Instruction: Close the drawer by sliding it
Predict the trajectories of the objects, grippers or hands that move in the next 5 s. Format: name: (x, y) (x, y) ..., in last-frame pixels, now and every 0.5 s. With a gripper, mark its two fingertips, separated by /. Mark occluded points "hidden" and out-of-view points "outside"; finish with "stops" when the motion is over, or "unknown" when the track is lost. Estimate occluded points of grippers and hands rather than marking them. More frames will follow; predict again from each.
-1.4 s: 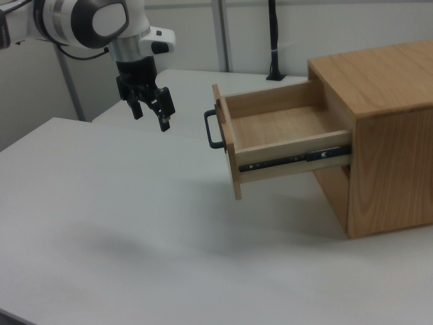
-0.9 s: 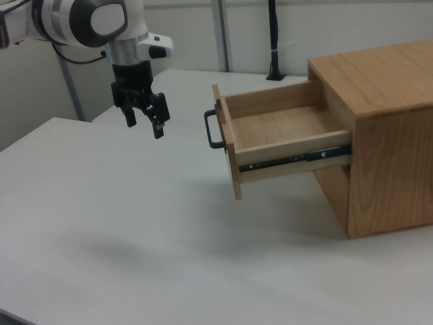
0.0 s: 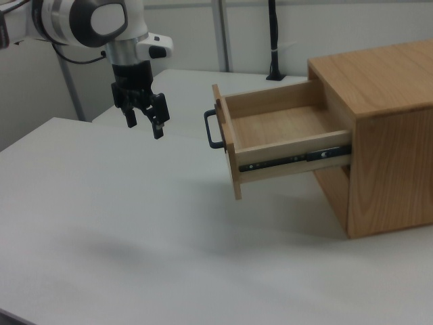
wooden drawer with black handle: (280, 133) (280, 133) (280, 133) (280, 133) (280, 133) (280, 133) (293, 130) (314, 127) (336, 123) (352, 119) (367, 116)
gripper: (159, 137)/(135, 127) (160, 138)/(135, 127) (160, 136)/(137, 125) (159, 136)/(138, 124) (155, 137)/(143, 126) (159, 132)/(158, 127) (194, 142)/(193, 138) (227, 137)/(227, 133) (263, 128)/(262, 124) (296, 130)/(294, 126) (316, 123)/(314, 118)

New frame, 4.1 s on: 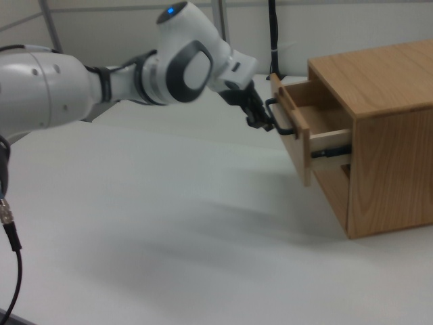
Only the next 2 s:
wooden drawer with black handle: (340, 122) (355, 119) (370, 116) (376, 114) (376, 114)
gripper: (272, 129)/(271, 125) (299, 128)/(298, 123) (316, 123)/(314, 118) (300, 117)/(298, 112) (212, 128)/(207, 123)

